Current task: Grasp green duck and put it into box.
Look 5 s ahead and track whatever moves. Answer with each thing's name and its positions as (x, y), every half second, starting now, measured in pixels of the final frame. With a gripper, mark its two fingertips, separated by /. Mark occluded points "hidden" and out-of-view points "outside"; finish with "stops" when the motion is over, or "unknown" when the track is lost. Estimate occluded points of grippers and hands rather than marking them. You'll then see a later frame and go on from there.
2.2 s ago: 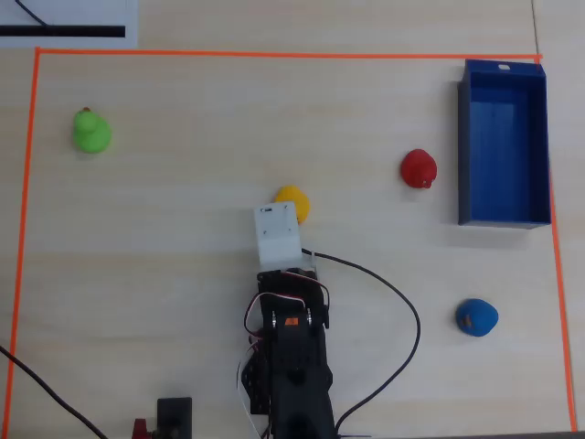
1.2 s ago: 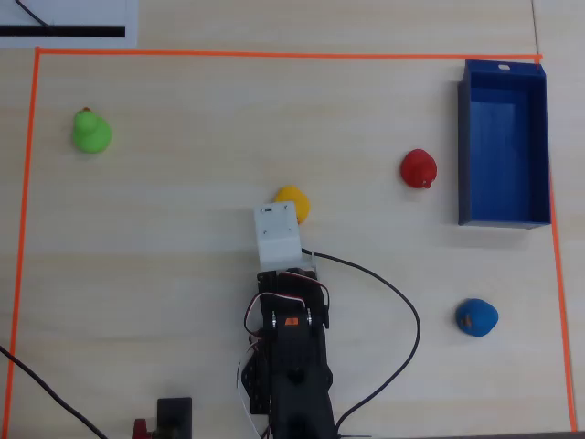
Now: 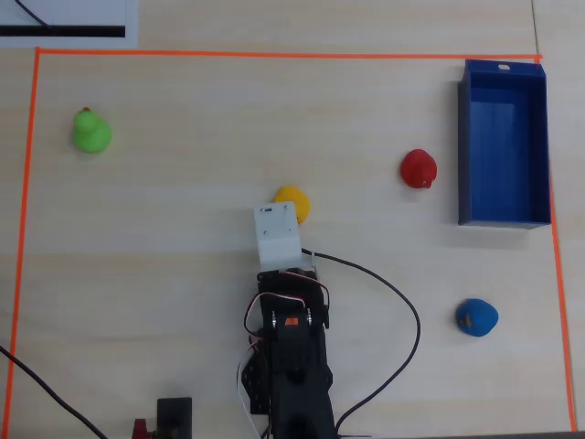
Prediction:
gripper: (287, 274)/(283, 274) (276, 273)/(271, 275) (201, 193)/(175, 206) (132, 133)/(113, 144) (92, 119)/(56, 148) (78, 103)/(35, 132) (87, 90)/(47, 115) (91, 107)/(53, 131) (104, 121)/(69, 142) (107, 115)/(73, 136) (112, 120)/(89, 134)

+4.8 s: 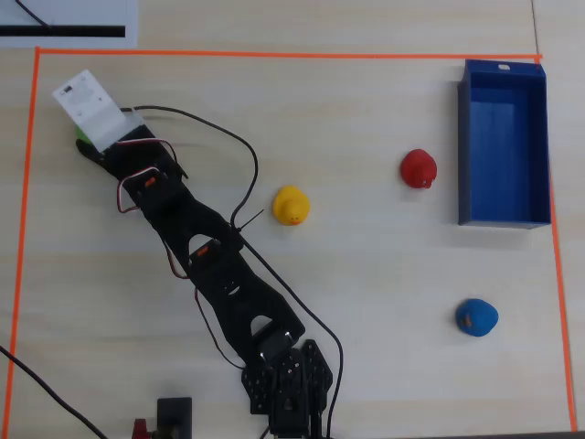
green duck: (95, 128) hidden hidden hidden (514, 147) (520, 169) hidden hidden hidden (488, 153) (488, 153)
gripper: (109, 119)/(84, 135) (117, 117)/(105, 125) (173, 77)/(163, 79) (368, 84)/(359, 80) (532, 160)/(527, 153) (514, 166)/(509, 160) (499, 154)/(493, 148) (504, 148)/(493, 137) (514, 132)/(496, 115) (380, 93)/(380, 93) (295, 201)/(295, 201)

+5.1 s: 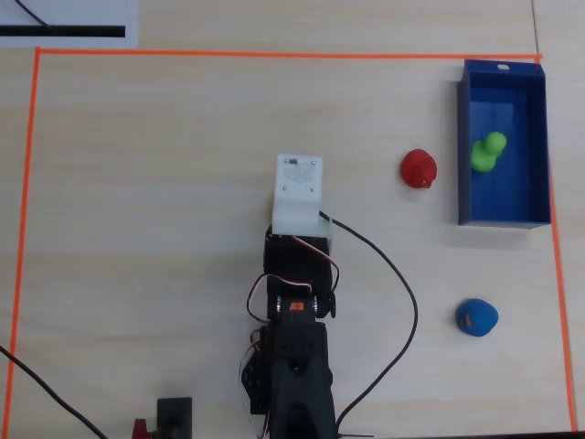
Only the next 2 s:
gripper: (295, 212)/(295, 212) (288, 231)/(288, 231) (285, 260)/(285, 260) (285, 275)/(285, 275) (286, 275)/(286, 275)

